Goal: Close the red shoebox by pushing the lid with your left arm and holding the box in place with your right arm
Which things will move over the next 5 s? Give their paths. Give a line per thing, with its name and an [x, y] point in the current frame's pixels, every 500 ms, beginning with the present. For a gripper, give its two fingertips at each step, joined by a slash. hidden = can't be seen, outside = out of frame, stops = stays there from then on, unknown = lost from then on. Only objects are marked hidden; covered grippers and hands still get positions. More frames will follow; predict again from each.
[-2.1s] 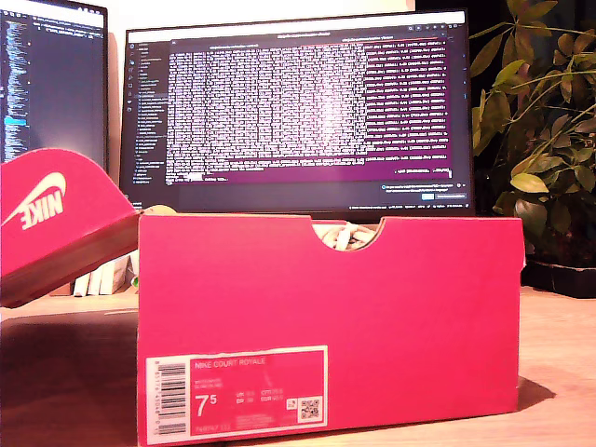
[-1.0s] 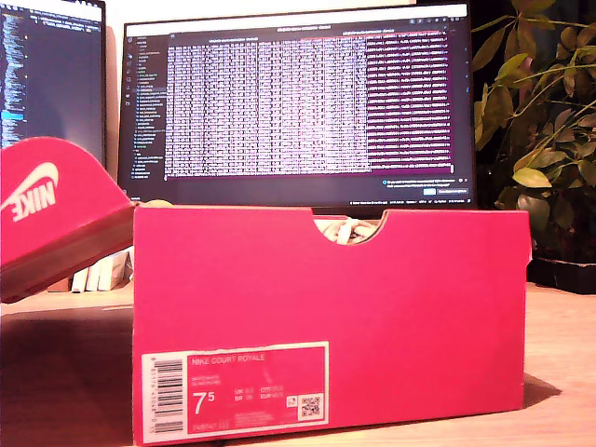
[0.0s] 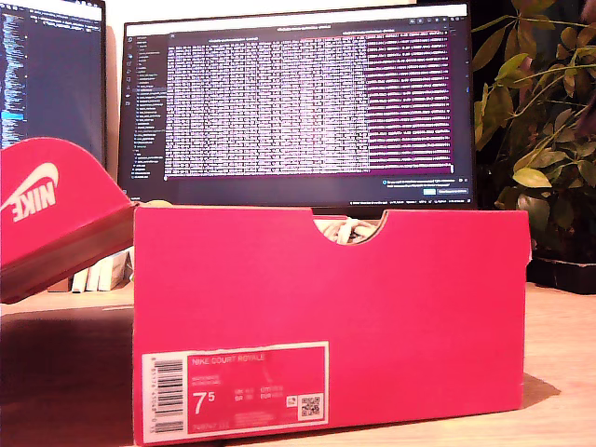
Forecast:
red Nike shoebox: [279, 302] [279, 302] [279, 302] [280, 300] [283, 294] [281, 283] [266, 282] [261, 275] [264, 267] [270, 263] [289, 281]
right gripper: outside outside outside [434, 286]/[428, 282] [415, 287]/[410, 283] [414, 287]/[408, 283] [411, 286]/[406, 282] [408, 285]/[402, 281] [413, 256]/[408, 252] [426, 184]/[421, 180] [417, 127]/[413, 123]

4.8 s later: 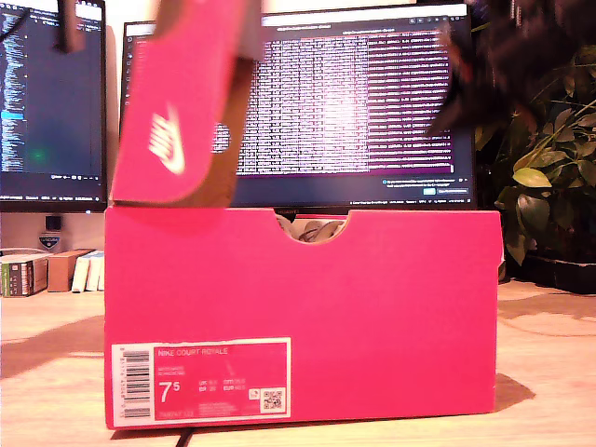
red Nike shoebox: [277, 261] [305, 311] [305, 311] [305, 313] stops
left gripper: outside outside [184, 20]/[188, 14] [176, 37]/[181, 31] [163, 50]/[168, 44] outside [37, 34]/[42, 28] outside outside outside outside
right gripper: [428, 137]/[425, 133] [399, 113]/[395, 108] [396, 163]/[391, 158] [403, 209]/[397, 205] [400, 210]/[394, 207] [456, 75]/[451, 72] outside outside outside outside outside

